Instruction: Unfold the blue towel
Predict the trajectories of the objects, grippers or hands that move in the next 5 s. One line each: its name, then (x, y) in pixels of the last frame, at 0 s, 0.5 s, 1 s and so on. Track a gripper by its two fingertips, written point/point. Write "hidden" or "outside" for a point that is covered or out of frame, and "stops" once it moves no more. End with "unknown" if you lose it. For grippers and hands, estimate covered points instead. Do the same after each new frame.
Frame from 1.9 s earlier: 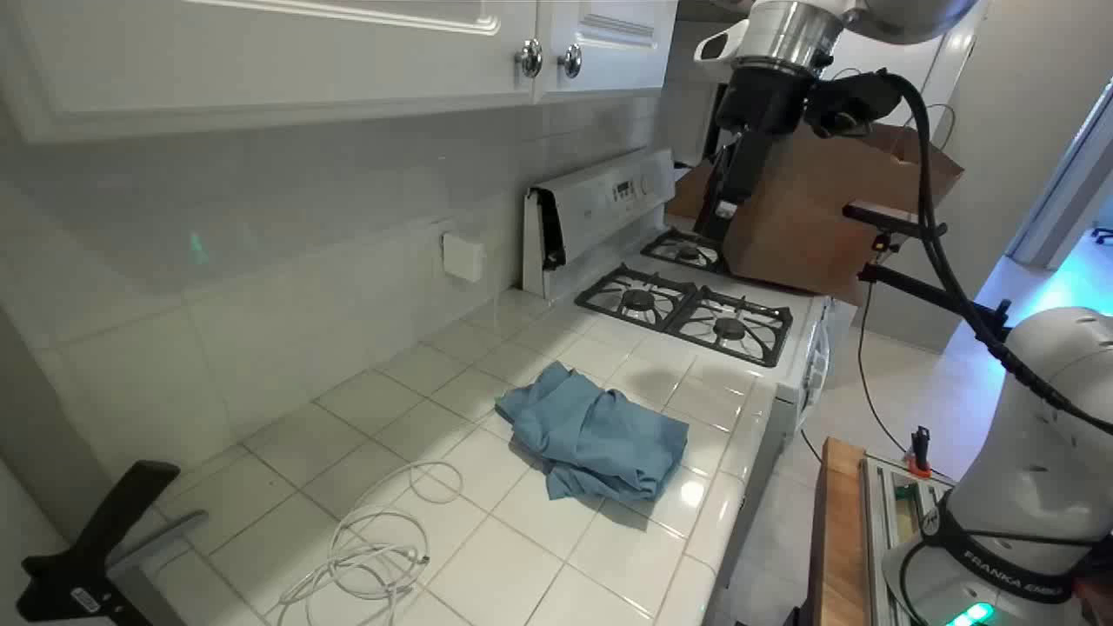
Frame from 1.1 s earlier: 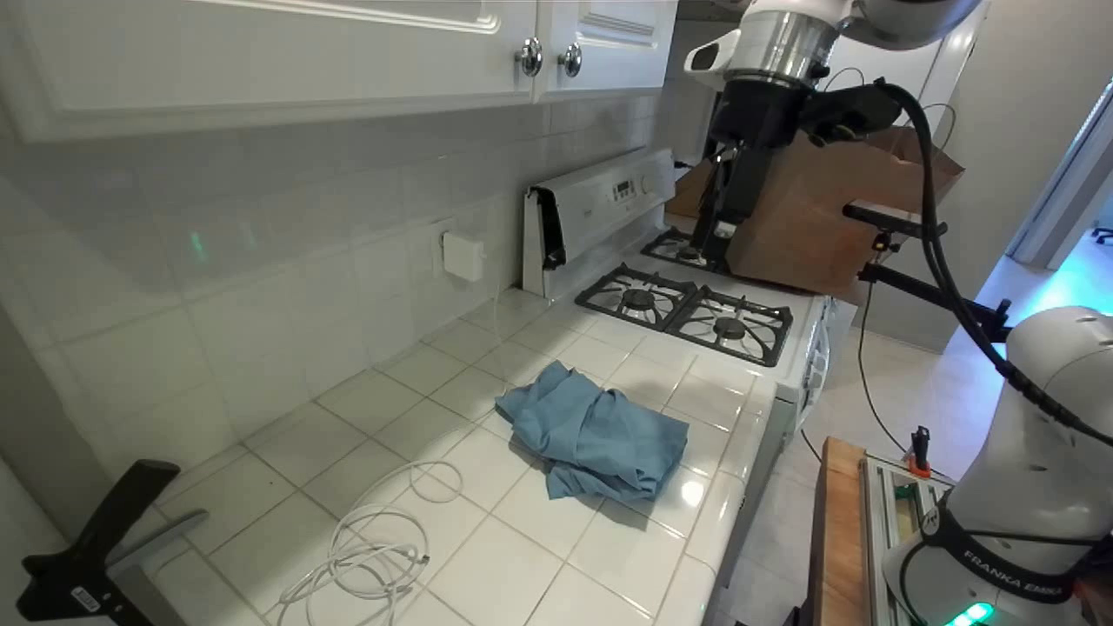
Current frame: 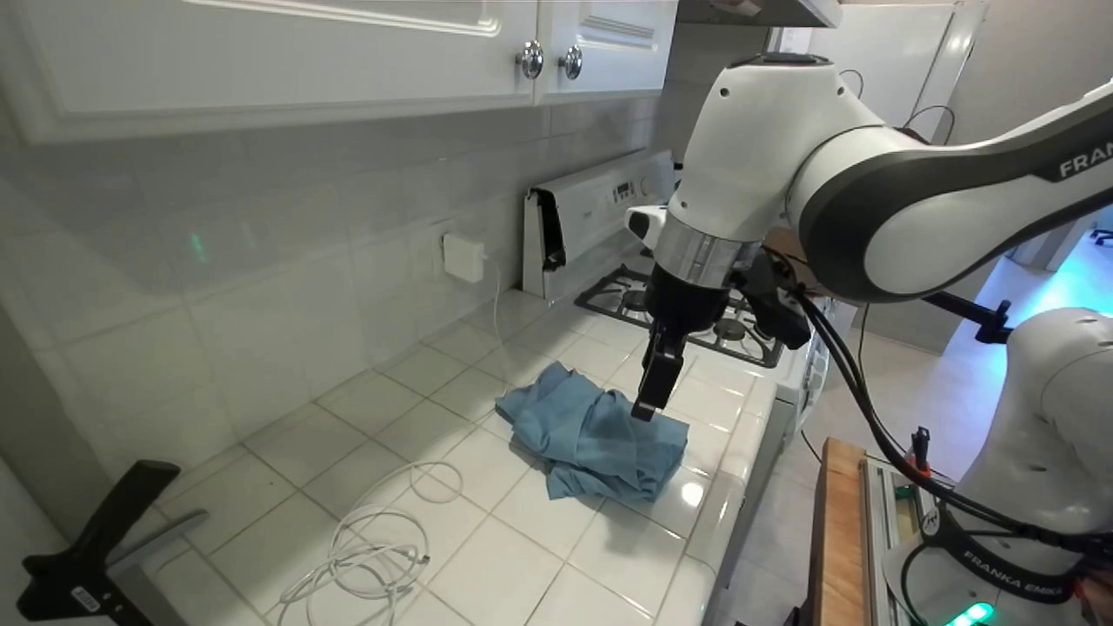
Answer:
blue towel: (593, 435) (593, 435) (593, 435) (592, 436) (591, 438) (600, 435) (613, 406) (651, 383) (682, 385) (701, 389) (702, 390)
gripper: (649, 365)/(639, 412) (653, 407)/(645, 461) (644, 431)/(636, 479) (628, 462)/(625, 479) (615, 469)/(615, 471) (635, 416)/(635, 417) (670, 327)/(670, 327) (718, 282)/(718, 282) (755, 290)/(755, 290) (791, 322)/(790, 320) (779, 345)/(775, 340)

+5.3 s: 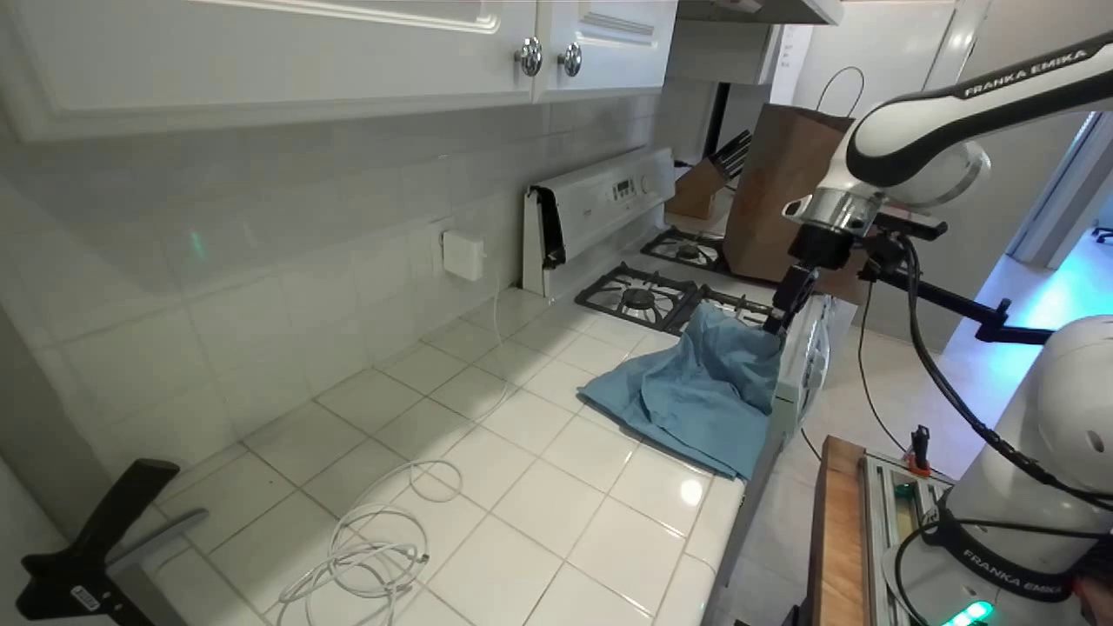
blue towel: (701, 389) (703, 392) (703, 393) (703, 393) (703, 393) (700, 395) (680, 407) (648, 422) (618, 429) (588, 437) (577, 444)
gripper: (779, 331)/(770, 333) (835, 301)/(829, 316) (793, 262)/(779, 274) (749, 282)/(735, 288) (719, 343)/(709, 347) (702, 393)/(701, 394) (674, 415)/(674, 415) (646, 423)/(646, 423) (616, 429)/(615, 429) (571, 436)/(571, 437) (544, 463)/(544, 463)

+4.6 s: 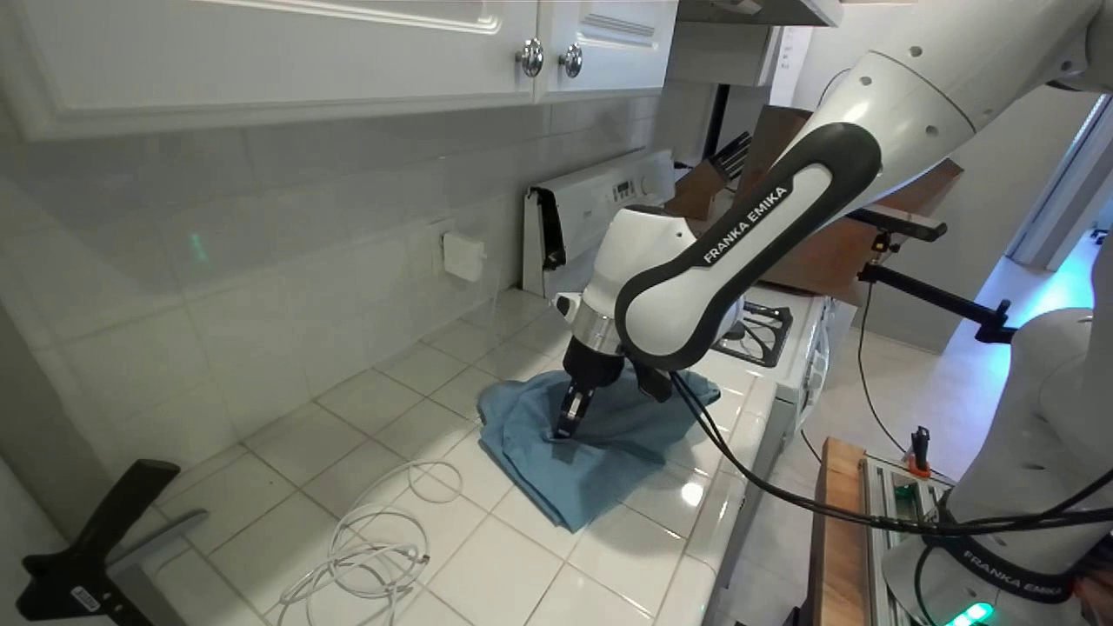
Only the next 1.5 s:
gripper: (561, 441)/(561, 442) (544, 466)/(544, 467) (573, 411)/(573, 431) (663, 362)/(651, 393)

